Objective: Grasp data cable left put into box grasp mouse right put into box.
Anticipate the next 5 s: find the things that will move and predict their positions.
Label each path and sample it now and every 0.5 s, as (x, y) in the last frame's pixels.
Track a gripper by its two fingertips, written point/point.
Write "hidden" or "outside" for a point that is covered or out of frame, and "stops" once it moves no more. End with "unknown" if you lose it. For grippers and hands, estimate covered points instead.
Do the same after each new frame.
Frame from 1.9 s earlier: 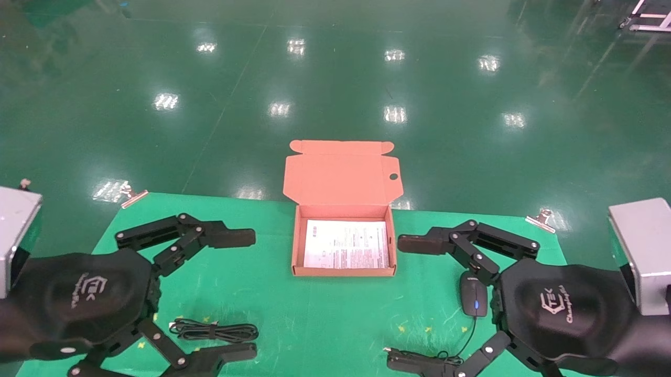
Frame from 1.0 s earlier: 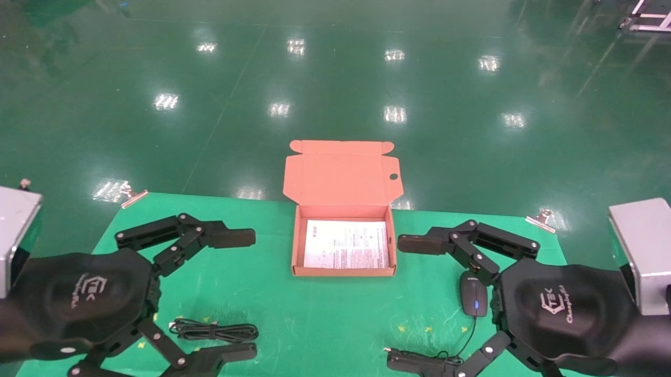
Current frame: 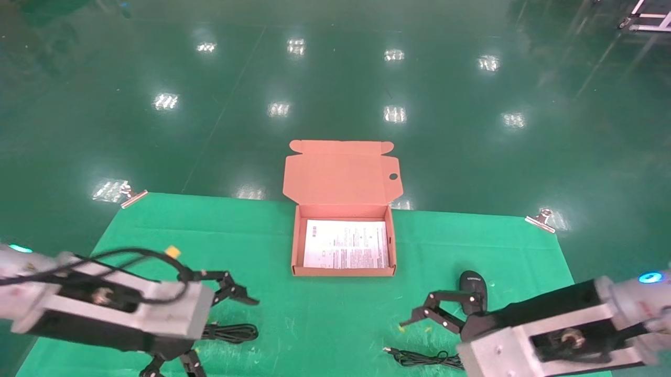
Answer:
coiled black data cable: (214, 331) (214, 331) (214, 331) (214, 331) (214, 331) (214, 331) (214, 331) (216, 329) (210, 310) (228, 221) (249, 137)
black wired mouse: (473, 294) (473, 294) (473, 294) (473, 294) (473, 294) (473, 294) (473, 294) (473, 294) (473, 289) (445, 238) (383, 165)
robot's left gripper: outside/(253, 313) (207, 364)/(230, 313) (201, 369)/(221, 322) (209, 364)/(217, 321) (207, 353)/(211, 313) (207, 353)/(211, 314) (209, 349)/(212, 319) (212, 341)/(213, 328) (208, 326)/(208, 319) (221, 229)/(221, 223) (246, 149)/(245, 142)
robot's right gripper: outside/(411, 338) outside/(446, 350) outside/(448, 350) outside/(436, 346) outside/(431, 342) outside/(430, 343) outside/(430, 348) (437, 372)/(432, 357) (440, 345)/(439, 340) (445, 213)/(445, 209) (374, 102)/(375, 98)

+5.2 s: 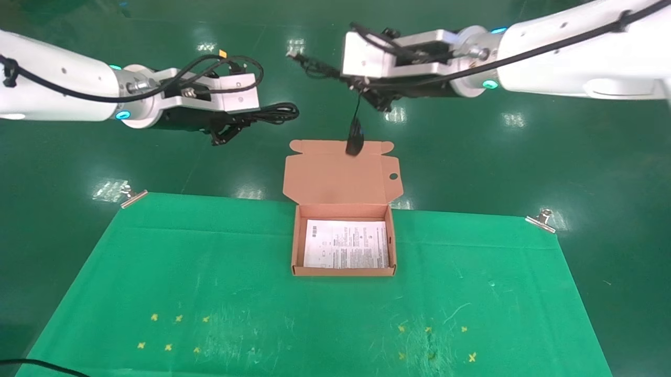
coiled black data cable: (254, 115) (232, 133) (214, 147) (210, 150) (205, 153) (212, 161) (236, 175) (320, 217) (340, 226) (344, 226) (338, 245)
black wired mouse: (354, 137) (347, 176) (340, 209) (336, 223) (332, 238) (330, 248) (330, 252) (330, 252) (330, 253) (329, 253) (323, 255)
robot's left gripper: (246, 134)/(245, 127) (231, 145)/(230, 138) (200, 160)/(199, 154) (191, 165)/(190, 159) (190, 165)/(189, 159) (192, 166)/(191, 160) (234, 185)/(233, 180) (311, 219)/(311, 214) (335, 229)/(336, 223) (333, 228)/(333, 219) (326, 197)/(325, 176)
robot's right gripper: (353, 88)/(354, 84) (336, 121)/(336, 116) (322, 163)/(322, 159) (322, 196)/(322, 193) (343, 220)/(344, 216) (342, 223)/(342, 219) (357, 207)/(359, 195) (400, 195)/(406, 166) (422, 196)/(432, 153) (423, 196)/(434, 150) (425, 167)/(435, 118)

